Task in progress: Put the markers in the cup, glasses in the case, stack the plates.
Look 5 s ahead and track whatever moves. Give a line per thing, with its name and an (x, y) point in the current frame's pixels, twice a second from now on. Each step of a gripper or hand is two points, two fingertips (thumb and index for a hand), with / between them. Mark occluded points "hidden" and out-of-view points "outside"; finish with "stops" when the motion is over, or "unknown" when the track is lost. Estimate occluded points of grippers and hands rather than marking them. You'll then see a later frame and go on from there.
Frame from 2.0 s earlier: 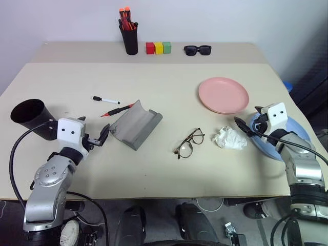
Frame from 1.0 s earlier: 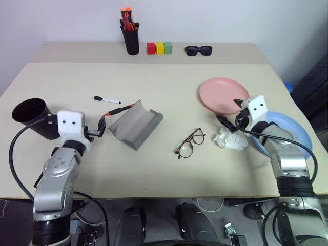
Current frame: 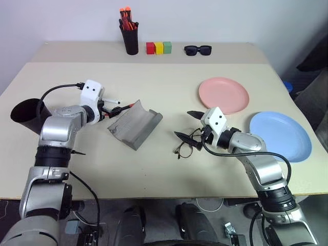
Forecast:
red and black marker: (118, 110) (120, 108) (119, 107) hidden hidden hidden hidden (47, 112) stops
left gripper: (102, 107)/(120, 108) (112, 107)/(121, 109) (91, 101)/(96, 103) (32, 87)/(36, 87) (16, 97)/(19, 97) (22, 99)/(30, 97) (35, 82)/(56, 78) (49, 65)/(82, 59) (84, 80)/(108, 78) (97, 92)/(110, 92) (97, 98)/(102, 99)
right gripper: (174, 132)/(187, 112) (172, 136)/(185, 117) (164, 137)/(177, 117) (148, 136)/(159, 114) (139, 135)/(149, 114) (137, 134)/(148, 113) (140, 129)/(152, 110) (143, 125)/(157, 107) (148, 125)/(162, 106) (151, 126)/(165, 108) (151, 127)/(165, 109)

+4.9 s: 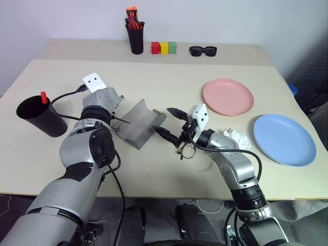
gray glasses case: (136, 125) (136, 125) (136, 125) (136, 125) (136, 125) (136, 125) (139, 125) (146, 125) (154, 127) (155, 125) (156, 124)
left gripper: (107, 98)/(111, 100) (61, 97)/(65, 98) (15, 96)/(18, 95) (47, 97)/(55, 99) (84, 97)/(99, 102) (121, 97)/(143, 105) (141, 122)/(155, 132) (145, 134)/(152, 138) (146, 138)/(150, 145) (146, 138)/(150, 147) (146, 143)/(151, 153)
right gripper: (152, 126)/(167, 109) (145, 130)/(157, 110) (137, 134)/(148, 111) (147, 132)/(158, 110) (160, 129)/(173, 109) (174, 126)/(187, 107) (191, 142)/(203, 120) (194, 149)/(205, 127) (192, 148)/(201, 125) (193, 145)/(197, 121) (194, 144)/(193, 120)

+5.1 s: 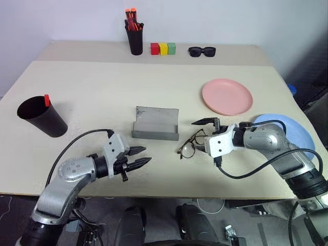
tortoiseshell eyeglasses: (193, 143) (193, 143) (191, 141) (173, 130) (156, 119) (157, 120) (154, 121) (153, 115) (152, 116) (151, 116) (148, 114)
left gripper: (147, 148)/(152, 158) (145, 149)/(151, 158) (145, 149)/(151, 157) (131, 141)/(138, 149) (117, 134)/(125, 141) (116, 132)/(124, 138) (117, 131)/(126, 137) (117, 129)/(126, 135) (113, 131)/(122, 137) (110, 133)/(119, 139) (108, 134)/(117, 140)
right gripper: (194, 146)/(191, 124) (195, 146)/(189, 125) (191, 137)/(191, 135) (174, 128)/(175, 126) (158, 119)/(159, 116) (158, 120)/(159, 117) (157, 122)/(158, 119) (158, 120)/(159, 117) (156, 121)/(157, 118) (154, 123)/(155, 120) (151, 123)/(152, 120)

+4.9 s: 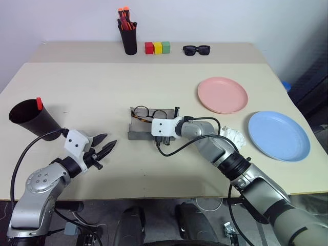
tortoiseshell eyeglasses: (150, 116) (138, 107) (140, 123) (146, 133) (148, 135) (148, 135) (148, 135) (144, 133) (142, 123) (149, 120) (150, 123)
right gripper: (153, 124)/(154, 120) (143, 121)/(143, 118) (143, 134)/(144, 131) (146, 130)/(148, 127) (156, 132)/(162, 118) (156, 140)/(156, 123) (152, 146)/(147, 131) (145, 142)/(142, 134) (142, 129)/(142, 126) (149, 125)/(150, 123) (156, 124)/(157, 122)

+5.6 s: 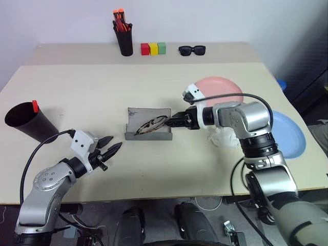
gray glasses case: (149, 125) (149, 125) (150, 126) (149, 125) (149, 125) (149, 126) (148, 129) (147, 132) stops
tortoiseshell eyeglasses: (152, 126) (152, 126) (148, 127) (147, 125) (146, 128) (147, 128) (148, 124) (149, 120) (148, 113) (145, 121) (152, 117)
right gripper: (164, 123)/(166, 120) (154, 126)/(154, 124) (149, 124)/(150, 121) (156, 126)/(159, 116) (152, 117)/(153, 115) (146, 125)/(147, 122) (148, 119)/(149, 116) (151, 113)/(152, 110) (147, 108)/(148, 105) (140, 119)/(141, 116) (150, 114)/(149, 112)

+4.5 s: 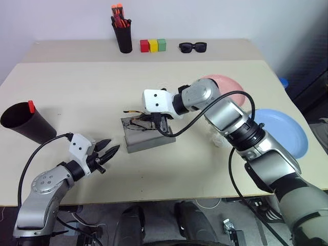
red and black marker: (38, 118) (38, 118) (38, 118) (38, 118) (38, 118) (38, 118) (38, 118) (38, 118) (38, 118) (38, 118) (47, 112)
tortoiseshell eyeglasses: (145, 121) (152, 117) (149, 129) (151, 131) (151, 132) (151, 132) (151, 133) (148, 136) (146, 137) (149, 136) (153, 136)
left gripper: (111, 139)/(120, 145) (111, 139)/(120, 145) (111, 139)/(120, 145) (111, 139)/(120, 145) (112, 136)/(120, 142) (112, 136)/(120, 142) (111, 136)/(120, 142) (111, 136)/(120, 142) (112, 136)/(120, 142) (115, 126)/(122, 130) (145, 91)/(148, 94)
right gripper: (140, 119)/(141, 116) (150, 114)/(149, 112) (146, 125)/(144, 122) (152, 125)/(141, 113) (156, 125)/(153, 112) (155, 127)/(157, 119) (153, 128)/(155, 125) (150, 133)/(152, 128) (147, 134)/(149, 127) (157, 123)/(158, 110) (171, 148)/(172, 131)
human hand: outside outside outside outside outside outside (308, 59)/(303, 58) (306, 62)/(303, 64) (304, 63)/(300, 65) (305, 65)/(301, 66) (311, 70)/(306, 70)

